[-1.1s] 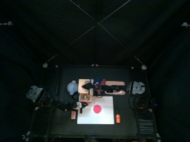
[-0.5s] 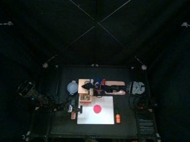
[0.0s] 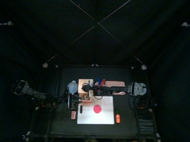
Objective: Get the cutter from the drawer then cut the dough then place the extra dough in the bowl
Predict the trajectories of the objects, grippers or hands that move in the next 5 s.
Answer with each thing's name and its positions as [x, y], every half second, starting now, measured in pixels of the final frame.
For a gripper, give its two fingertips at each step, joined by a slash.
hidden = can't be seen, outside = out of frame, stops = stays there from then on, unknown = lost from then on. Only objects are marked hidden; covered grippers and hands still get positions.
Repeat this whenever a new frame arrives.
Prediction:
left gripper: [82, 98]/[82, 102] [75, 92]/[75, 96] [73, 91]/[74, 96] [73, 92]/[74, 97] [73, 91]/[74, 97] [73, 91]/[73, 96] [73, 90]/[73, 96] [73, 90]/[73, 95] [73, 90]/[73, 94] [73, 88]/[73, 93] [73, 87]/[73, 92]
right gripper: [82, 87]/[82, 89] [84, 92]/[84, 95] [85, 94]/[85, 98] [85, 95]/[85, 99] [85, 96]/[85, 99] [85, 96]/[85, 99] [85, 97]/[85, 99] [85, 97]/[85, 99] [85, 97]/[85, 99] [84, 95]/[84, 97] [86, 95]/[86, 96]

